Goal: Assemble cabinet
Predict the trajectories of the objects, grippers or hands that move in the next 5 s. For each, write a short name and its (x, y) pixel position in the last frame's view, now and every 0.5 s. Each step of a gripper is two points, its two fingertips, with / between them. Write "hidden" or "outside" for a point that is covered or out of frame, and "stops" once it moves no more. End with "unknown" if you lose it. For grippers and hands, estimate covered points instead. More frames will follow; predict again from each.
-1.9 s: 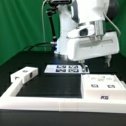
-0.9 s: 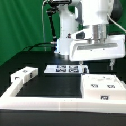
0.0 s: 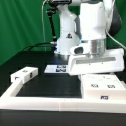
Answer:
white cabinet body with doors: (104, 87) (103, 87) (103, 85) (103, 82) (103, 79) (103, 76) (104, 77) (105, 78) stops
gripper: (86, 86)/(107, 84) (90, 87)/(102, 86) (95, 84)/(96, 84) (94, 70)/(94, 70) (96, 59)/(96, 59) (96, 59)/(96, 59) (99, 55)/(99, 55) (99, 54)/(102, 54) (78, 58)/(93, 57) (56, 61)/(76, 60) (50, 61)/(70, 61)

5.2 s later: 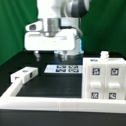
white rectangular cabinet top: (24, 75) (24, 75) (24, 75) (24, 75) (24, 75) (25, 75) (28, 75) (45, 69) (61, 60) (70, 54) (77, 50)
gripper: (38, 62)/(57, 62) (30, 62)/(49, 62) (15, 65)/(34, 66) (13, 67)/(31, 67) (14, 70)/(33, 71) (18, 75)/(36, 76) (22, 76)/(35, 76) (37, 70)/(50, 71) (59, 57)/(74, 56) (63, 54)/(79, 54) (69, 47)/(85, 47)

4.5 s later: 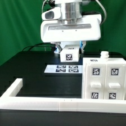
white cabinet body with doors: (105, 79) (105, 79) (105, 79) (105, 79) (105, 79) (105, 79) (105, 79) (105, 79) (105, 79) (106, 79) (108, 79)
white rectangular cabinet top: (70, 54) (77, 50) (84, 46) (93, 43) (103, 46) (106, 48) (107, 50) (107, 51) (107, 52) (104, 52) (106, 52)
gripper: (63, 54)/(79, 54) (69, 47)/(85, 47) (72, 46)/(89, 46) (84, 43)/(103, 43) (90, 47)/(109, 46) (96, 48)/(115, 47) (94, 52)/(113, 51) (95, 53)/(113, 52) (95, 53)/(113, 52) (96, 53)/(115, 53) (101, 53)/(118, 54)

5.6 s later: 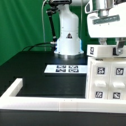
gripper: (106, 53)/(117, 54) (109, 53)/(112, 55) (111, 52)/(111, 55) (113, 46)/(116, 48) (112, 45)/(118, 47) (106, 44)/(124, 43) (102, 46)/outside (100, 45)/outside (97, 43)/(124, 39) (99, 44)/(120, 41) (102, 45)/(108, 43)

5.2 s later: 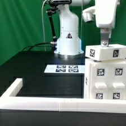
white cabinet body with doors: (107, 80) (107, 80) (107, 80) (107, 79) (106, 79) (105, 80) (105, 80) (105, 80) (104, 80) (106, 79) (106, 79)
white rectangular cabinet top: (108, 52) (108, 52) (108, 52) (107, 52) (106, 52) (105, 52) (106, 52) (107, 53) (104, 53) (105, 53) (106, 53)
gripper: (105, 46)/(107, 44) (109, 47)/(102, 45) (113, 51)/(98, 48) (112, 54)/(101, 51) (107, 54)/(100, 51) (101, 53)/(105, 52) (96, 53)/(109, 53) (95, 53)/(112, 53) (95, 53)/(115, 53) (98, 53)/(117, 53) (102, 53)/(116, 54)

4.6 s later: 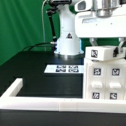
white rectangular cabinet top: (106, 53) (106, 54) (107, 53) (108, 53) stops
gripper: (99, 53)/(117, 53) (104, 53)/(115, 54) (108, 53)/(114, 55) (109, 50)/(116, 53) (110, 44)/(118, 45) (105, 44)/outside (102, 45)/outside (101, 45)/outside (102, 46)/(124, 42) (106, 46)/(116, 44) (111, 50)/(109, 48)

